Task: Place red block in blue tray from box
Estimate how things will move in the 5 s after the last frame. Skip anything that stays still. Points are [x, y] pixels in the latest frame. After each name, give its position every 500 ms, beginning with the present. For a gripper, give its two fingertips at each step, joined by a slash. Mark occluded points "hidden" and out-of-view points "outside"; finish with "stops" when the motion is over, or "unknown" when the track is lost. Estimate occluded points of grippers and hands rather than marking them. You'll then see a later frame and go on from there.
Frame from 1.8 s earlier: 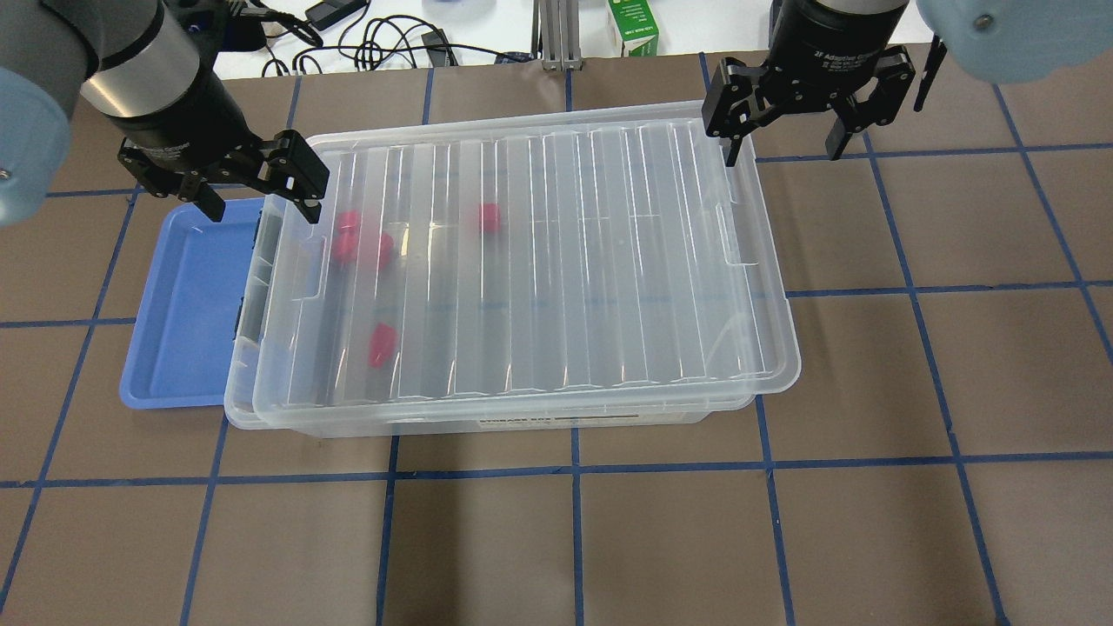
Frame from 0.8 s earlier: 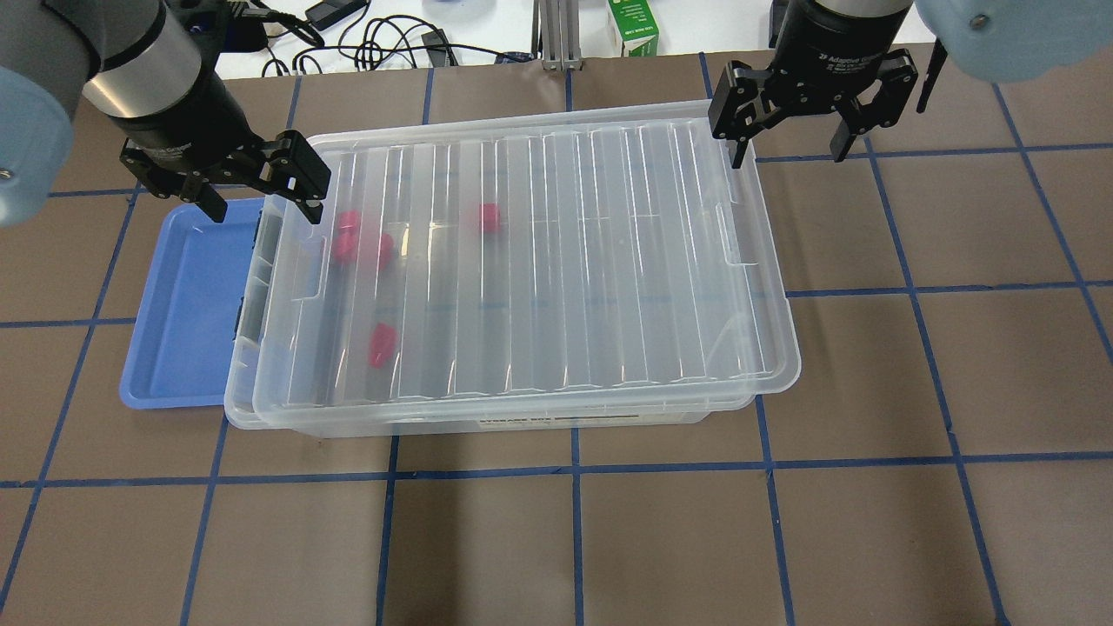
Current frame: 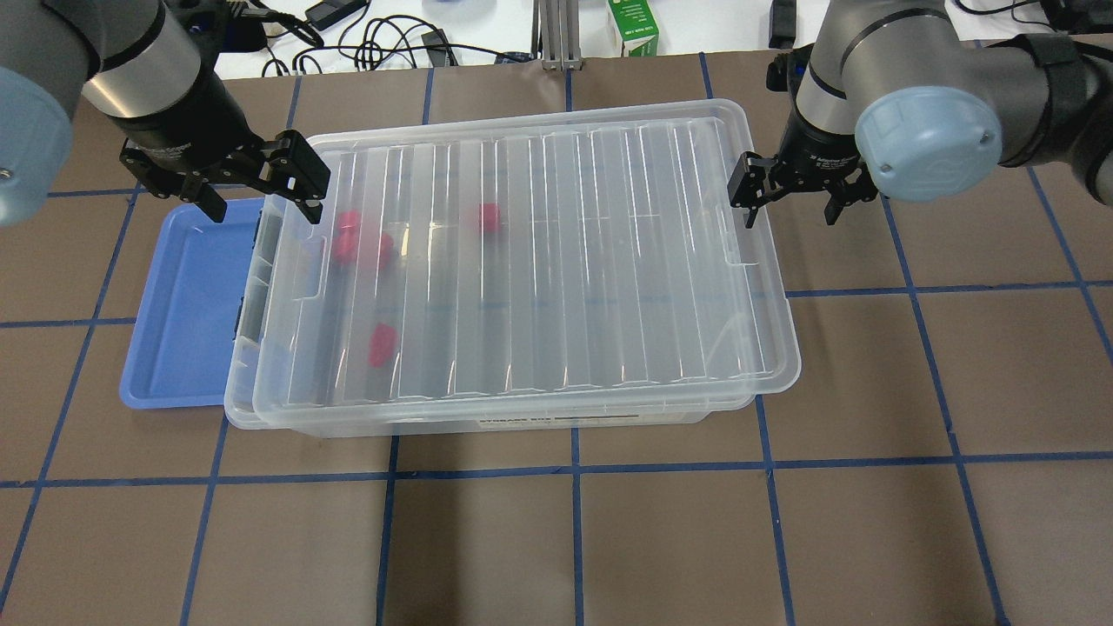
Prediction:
clear plastic lid: [527, 259] [556, 257] [624, 254] [652, 252] [680, 251] [694, 250] stops
robot's left gripper: [228, 215]/[315, 216] [228, 215]/[315, 216] [228, 216]/[316, 216] [228, 215]/[315, 216] [228, 216]/[316, 216] [242, 230]/[326, 230] [288, 289]/[361, 290] [327, 325]/[394, 323] [344, 343]/[408, 342] [347, 350]/[410, 348] [348, 355]/[410, 354]
robot's right gripper: [752, 218]/[826, 217] [783, 224]/[859, 215] [860, 223]/[939, 208] [920, 223]/[1002, 209] [929, 222]/[1011, 210] [912, 188]/[996, 178] [879, 138]/[976, 129] [787, 159]/[880, 165] stops

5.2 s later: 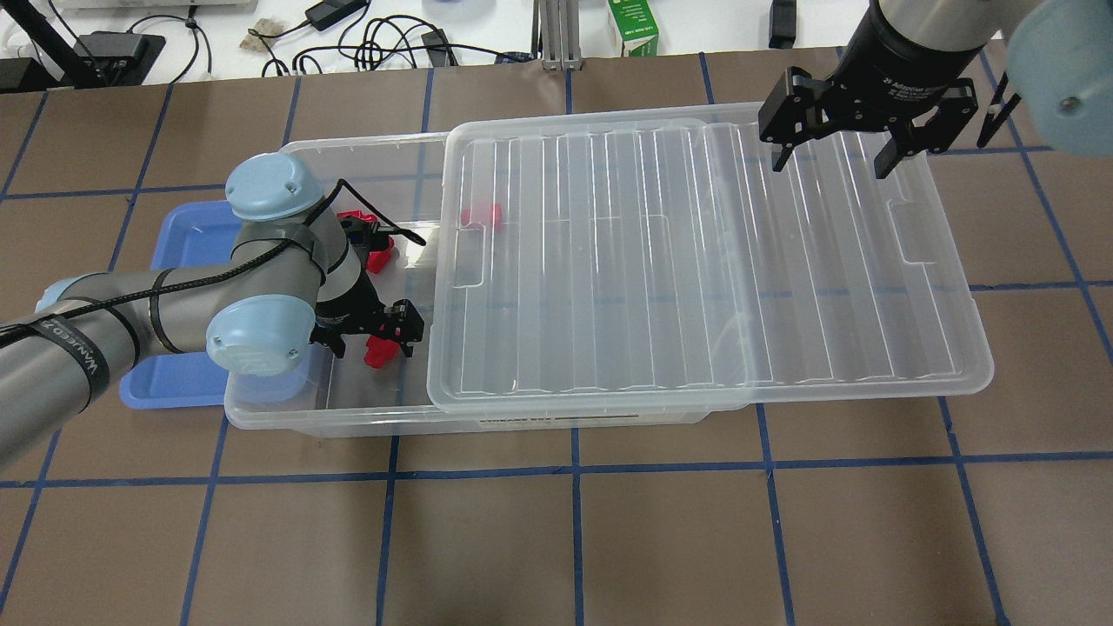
clear plastic lid: [694, 250] [694, 250] [694, 250] [694, 250] [694, 250] [694, 250] [694, 250] [694, 250] [687, 250] [648, 250] [590, 255]
red block: [383, 344] [383, 344] [381, 343] [341, 307] [300, 272] [243, 253] [149, 285] [186, 319] [207, 325] stops
robot's left gripper: [347, 352]/[409, 351] [352, 343]/[410, 342] [362, 344]/[409, 343] [375, 337]/[397, 337] [345, 285]/[370, 284] [230, 244]/[257, 242] [146, 277]/[170, 278] [188, 317]/[209, 319] [191, 315]/[218, 317] [168, 258]/[228, 264] [186, 208]/[259, 212]
robot's right gripper: [780, 161]/[874, 169] [781, 163]/[875, 170] [781, 163]/[875, 171] [781, 163]/[875, 171] [782, 161]/[876, 169] [852, 152]/[945, 153] [1008, 177]/[1095, 171] [997, 222]/[1073, 222] [967, 253]/[1039, 257] [910, 251]/[982, 256] [843, 242]/[916, 247]

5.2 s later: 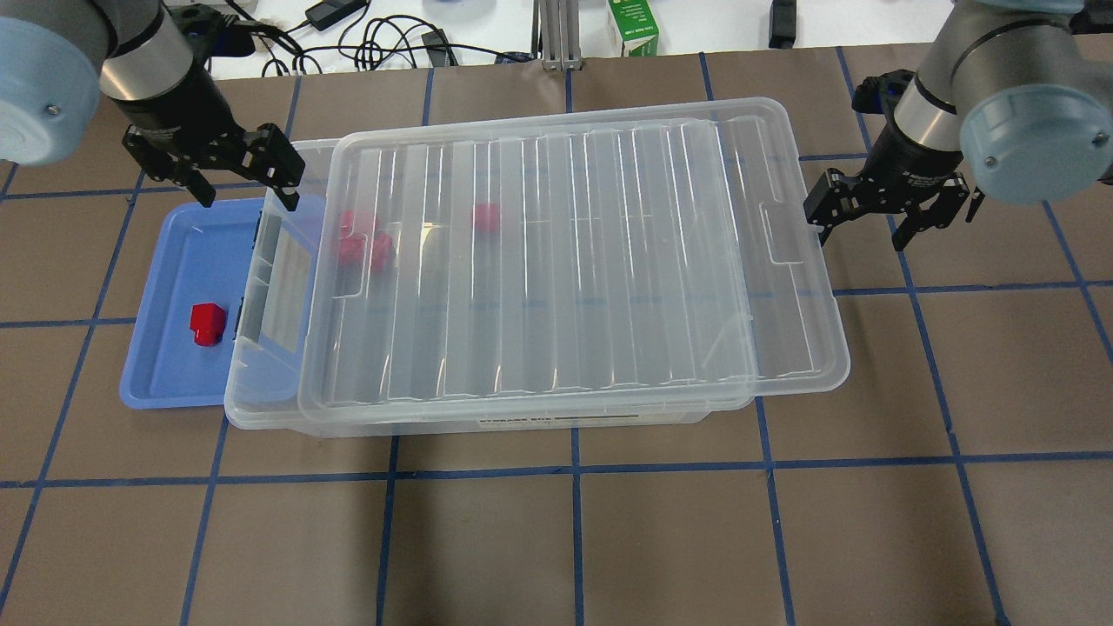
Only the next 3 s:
clear plastic lid: [567, 257] [543, 259] [519, 260] [506, 261] stops
robot's left gripper: [216, 202]/[293, 205] [267, 194]/[350, 201] [286, 195]/[370, 201] [280, 195]/[366, 199] stops
robot's right gripper: [818, 239]/[892, 243] [768, 234]/[841, 236] [773, 190]/[850, 191] [782, 112]/[875, 114] [770, 122]/[865, 122] stops

